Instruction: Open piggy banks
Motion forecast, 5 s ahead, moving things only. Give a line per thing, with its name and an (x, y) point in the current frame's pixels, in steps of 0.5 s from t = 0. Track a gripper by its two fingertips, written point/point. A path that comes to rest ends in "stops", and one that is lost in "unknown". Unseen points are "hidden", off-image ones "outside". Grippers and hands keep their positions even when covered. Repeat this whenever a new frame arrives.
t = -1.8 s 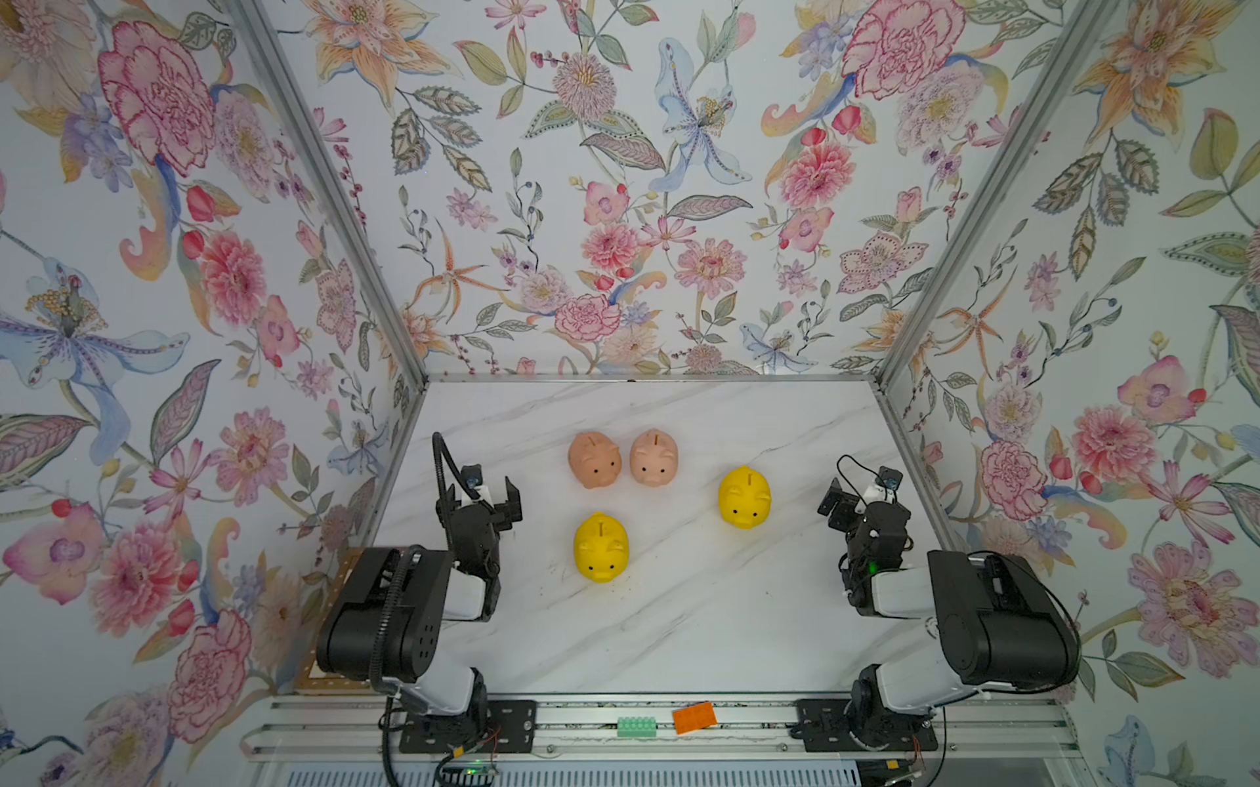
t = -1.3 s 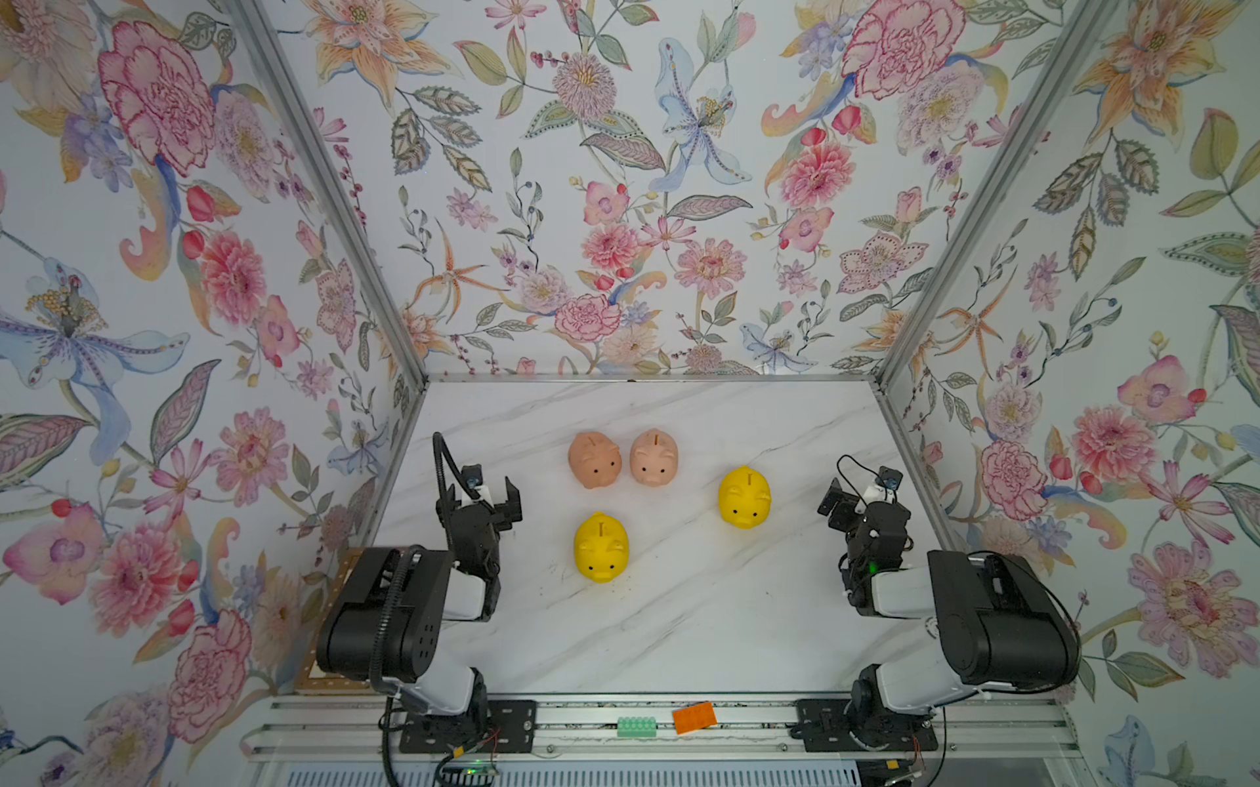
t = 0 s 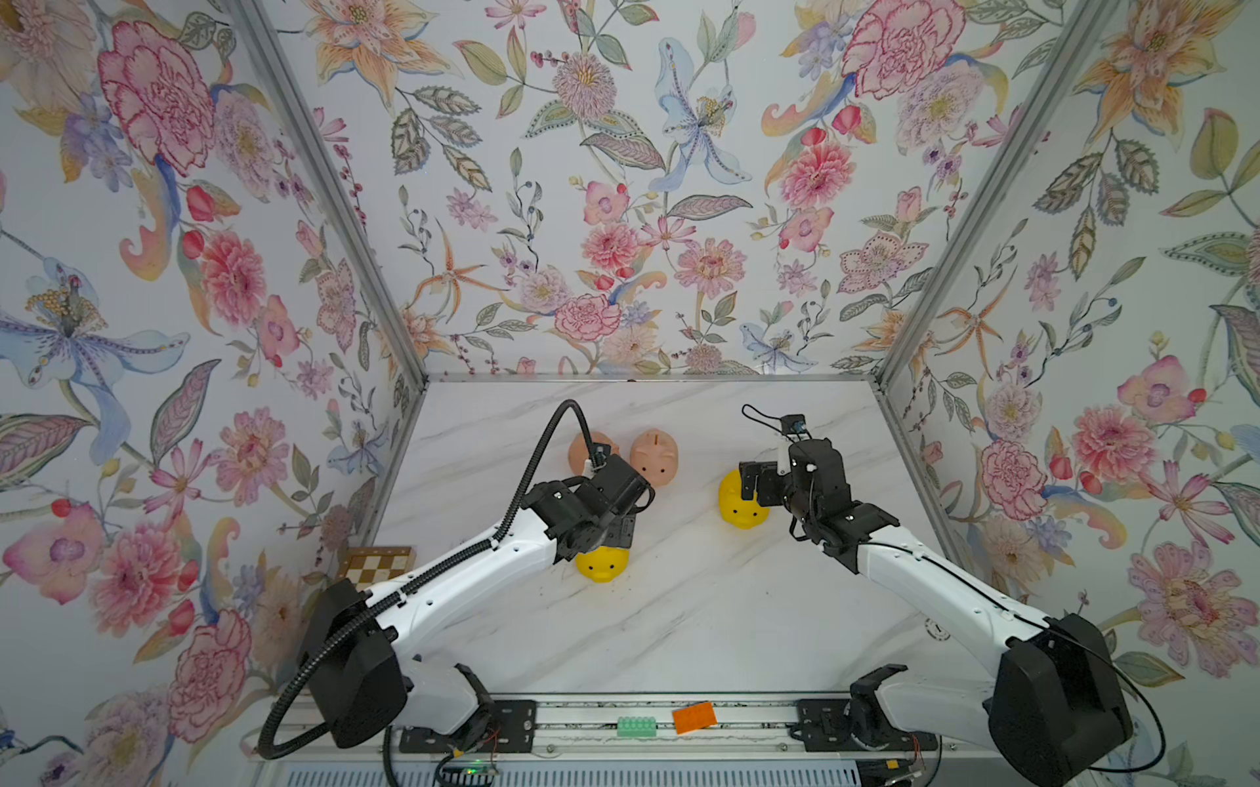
yellow piggy bank: (601, 547) (601, 547) (601, 547) (607, 547) (620, 552) (634, 559) (620, 545) (608, 536) stops
robot's left gripper: (564, 510)/(618, 519) (573, 538)/(626, 544) (579, 546)/(627, 550) (586, 544)/(630, 548) (622, 554)/(663, 559) (602, 562)/(641, 558) (583, 549)/(621, 544) (568, 546)/(606, 536) (568, 542)/(607, 531) (568, 531)/(605, 521) (573, 527)/(609, 516)
robot's right gripper: (742, 465)/(792, 462) (721, 511)/(767, 501) (721, 515)/(767, 503) (714, 520)/(758, 507) (695, 529)/(733, 511) (673, 555)/(707, 532) (655, 556)/(690, 534) (648, 547)/(685, 527) (648, 505)/(688, 495) (641, 510)/(678, 497) (631, 546)/(666, 527)

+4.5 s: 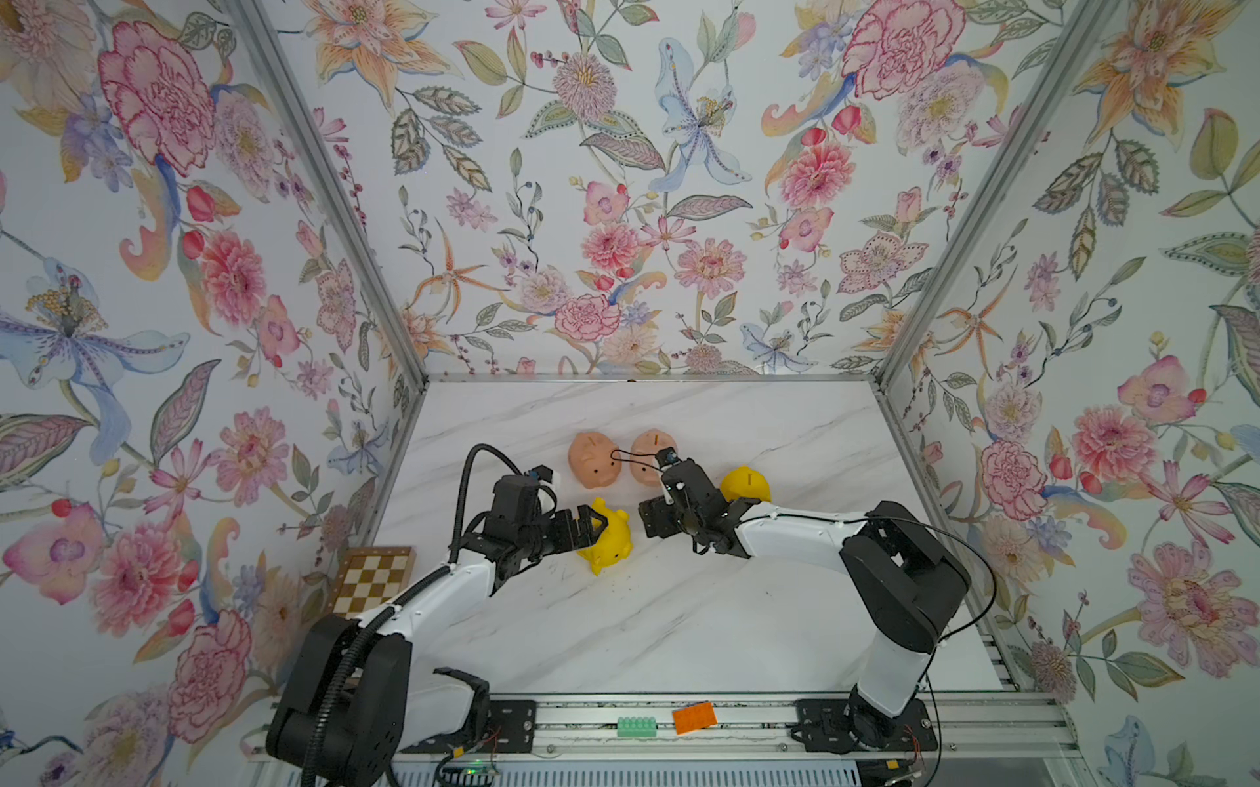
robot's left gripper: (568, 531)/(605, 521) (573, 527)/(609, 516) (570, 518)/(607, 511) (572, 518)/(610, 514) (582, 525)/(619, 524) (584, 526)/(621, 526) stops
robot's right gripper: (641, 510)/(678, 497) (631, 546)/(666, 527) (634, 562)/(668, 541) (644, 551)/(679, 533) (642, 560)/(672, 542) (639, 552)/(664, 539) (642, 545)/(659, 537) (635, 554)/(649, 547) (626, 552)/(636, 548) (625, 551)/(631, 548) (621, 552)/(625, 550)

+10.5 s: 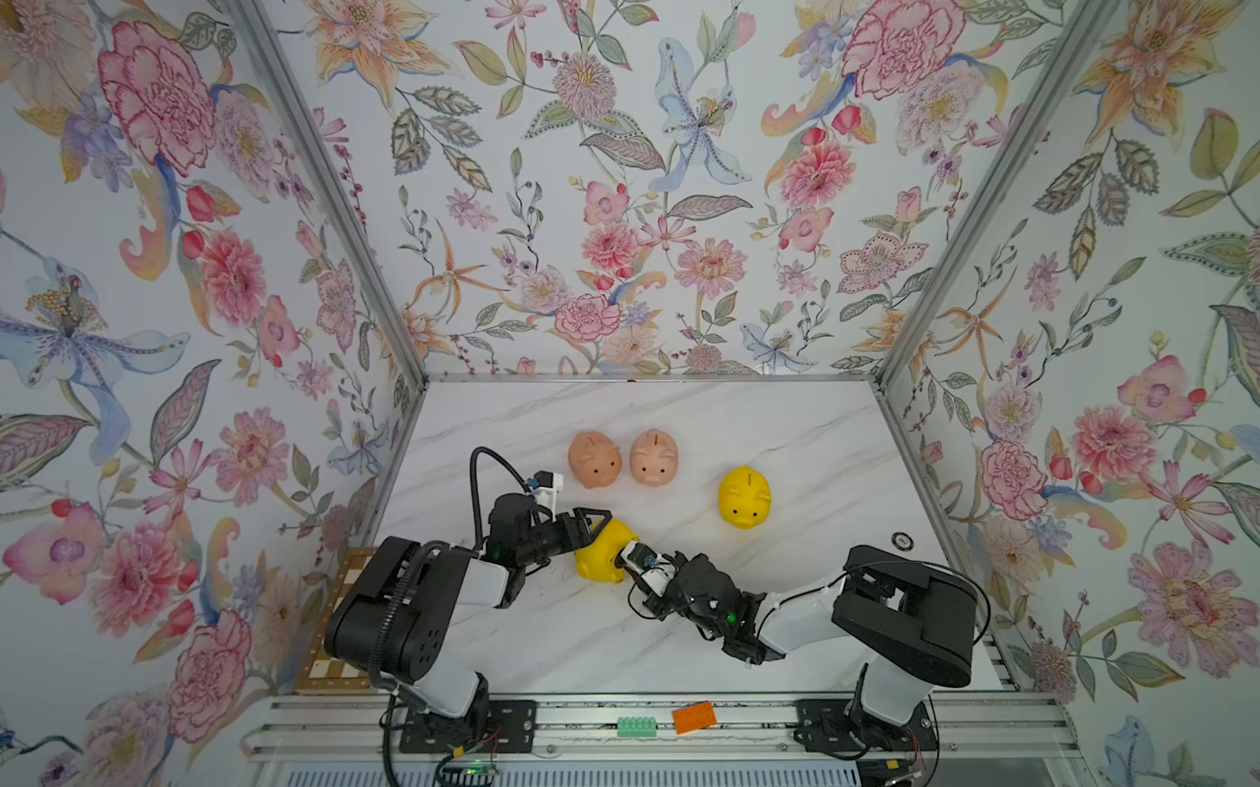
robot's right gripper: (625, 568)/(633, 557) (621, 565)/(627, 555) (617, 561)/(623, 553) (610, 560)/(616, 553) (610, 556)/(618, 547) (611, 555)/(619, 546) (617, 542)/(618, 540) (615, 543)/(616, 541) (616, 546)/(616, 545) (616, 552)/(617, 551) (627, 556)/(628, 555)

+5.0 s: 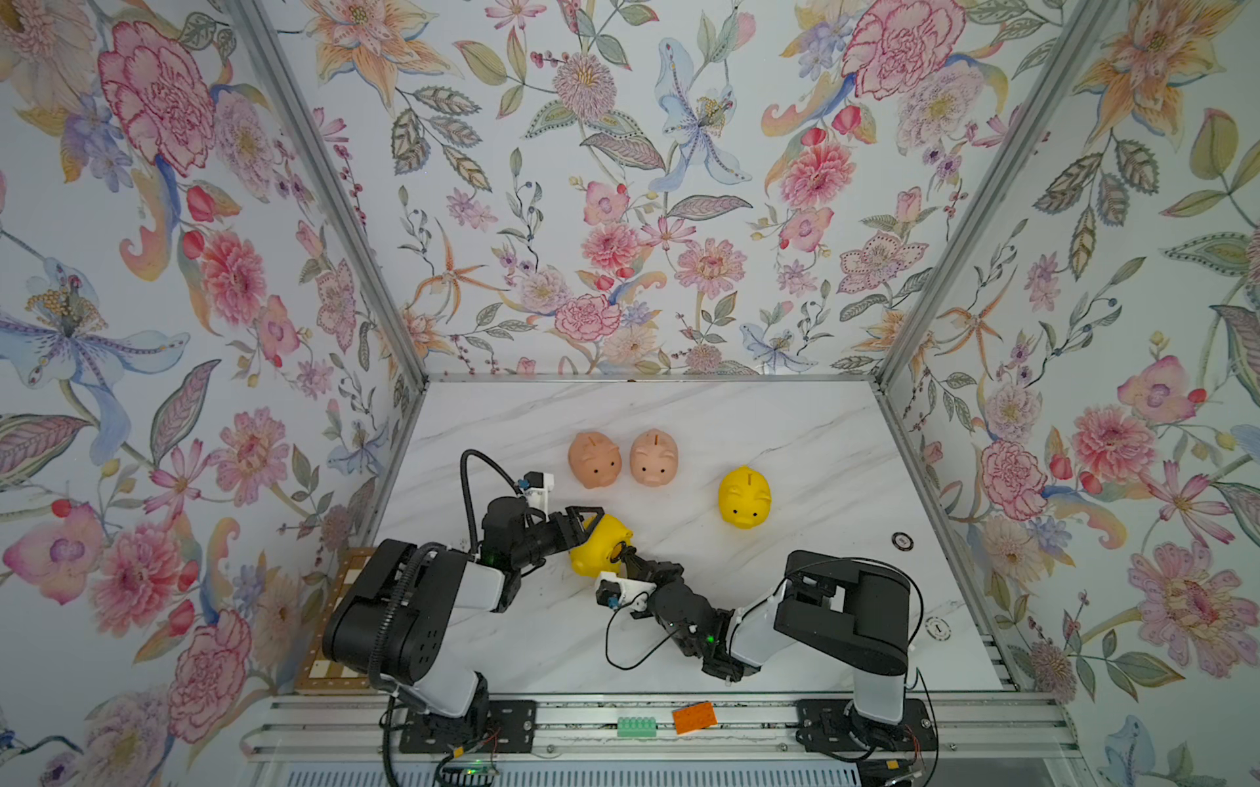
robot's right gripper: (627, 556)/(628, 555) (644, 546)/(645, 545) (657, 539)/(658, 538) (669, 545)/(670, 544) (665, 551)/(669, 548) (646, 554)/(674, 539) (606, 572)/(628, 557) (598, 560)/(621, 555) (594, 551)/(616, 551) stops

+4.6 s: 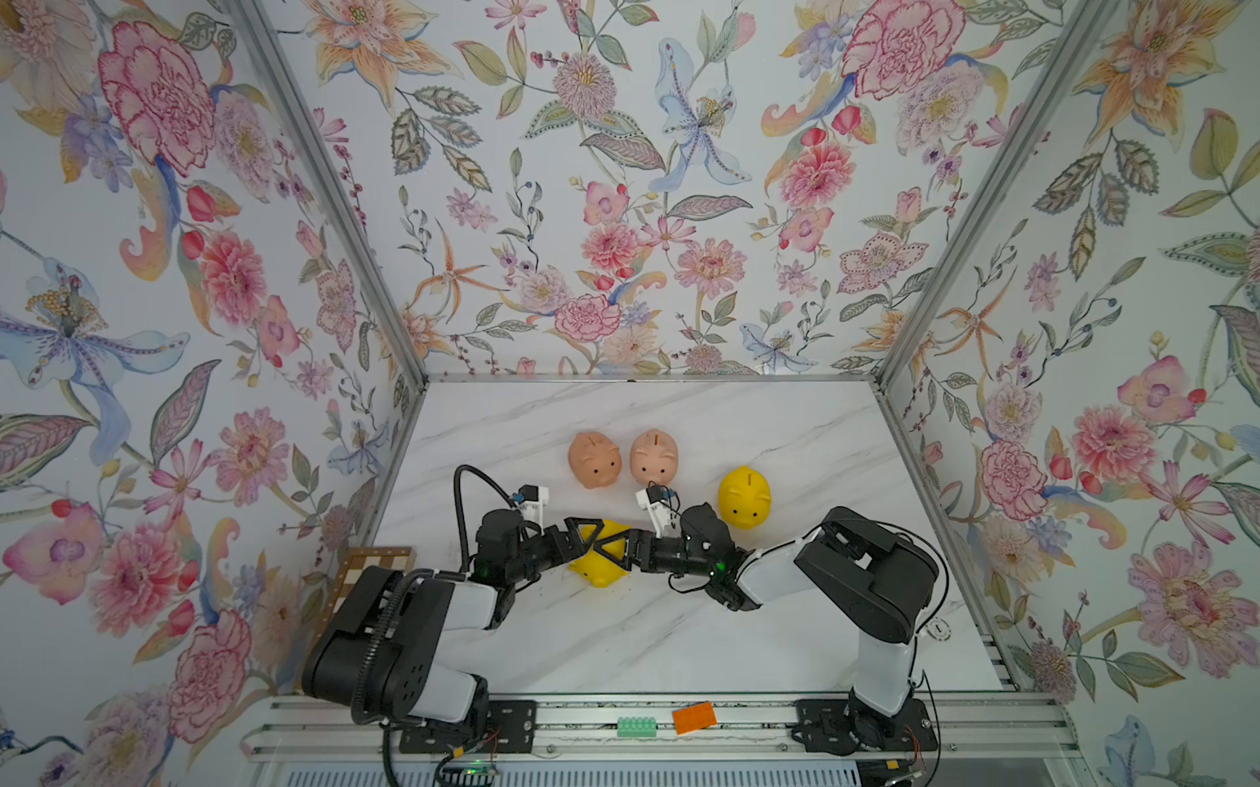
yellow piggy bank: (598, 553) (602, 561) (602, 557) (603, 553) (604, 550) (606, 548) (608, 547) (608, 547) (608, 545) (606, 538) (579, 519)
robot's left gripper: (576, 536)/(602, 525) (565, 544)/(592, 529) (557, 551)/(585, 536) (567, 567)/(587, 547) (577, 565)/(590, 544) (587, 560)/(596, 541) (589, 566)/(600, 546) (592, 567)/(601, 551) (590, 566)/(599, 550) (589, 553)/(600, 538) (548, 537)/(577, 521)
robot's right gripper: (595, 546)/(614, 548) (602, 549)/(618, 552) (604, 545)/(617, 548) (606, 540)/(619, 544) (608, 539)/(620, 544) (610, 536)/(621, 541) (612, 534)/(622, 539) (613, 533)/(622, 539) (615, 528)/(630, 533) (627, 516)/(650, 515) (650, 535)/(682, 525)

